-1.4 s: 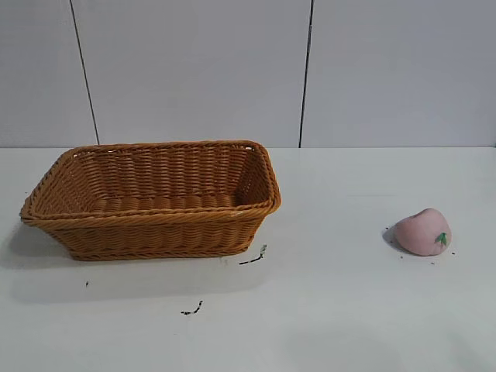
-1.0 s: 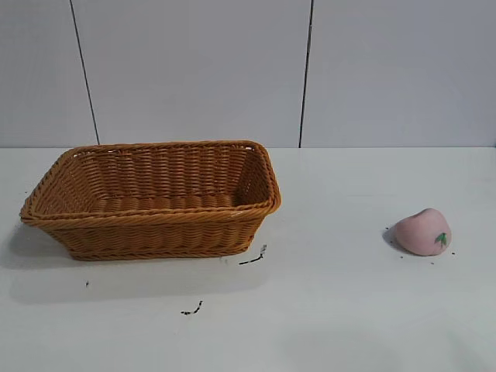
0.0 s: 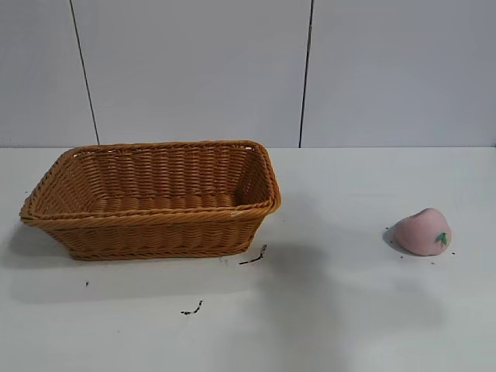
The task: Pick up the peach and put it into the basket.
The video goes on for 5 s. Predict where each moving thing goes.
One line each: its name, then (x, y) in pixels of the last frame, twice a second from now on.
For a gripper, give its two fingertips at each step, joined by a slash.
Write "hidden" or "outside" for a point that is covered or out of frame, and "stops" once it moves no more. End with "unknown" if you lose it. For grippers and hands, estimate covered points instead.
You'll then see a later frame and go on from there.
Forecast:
pink peach: (422, 232) (422, 232) (422, 232) (425, 232) (432, 199) (419, 78) (285, 71) (188, 133) (189, 197) (184, 205) (184, 205)
black robot gripper: outside outside (401, 212)/(479, 213) (400, 234)/(455, 234) (422, 201)/(447, 195) (411, 80)/(432, 72) (278, 74)/(298, 65) (182, 138)/(199, 129) (175, 189)/(203, 179) (168, 144)/(234, 131) (276, 109)/(338, 103)

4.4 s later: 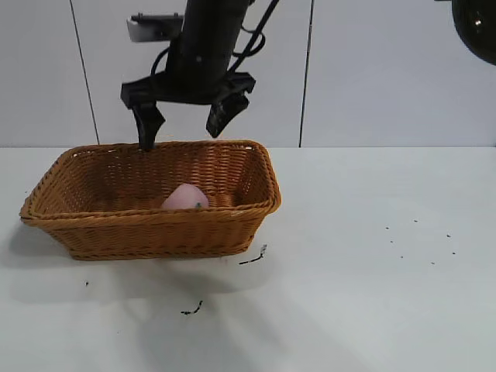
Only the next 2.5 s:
black robot gripper: (146, 151)/(213, 137) (255, 116)/(317, 109) (337, 78)/(400, 76) (366, 23)/(431, 27) outside outside

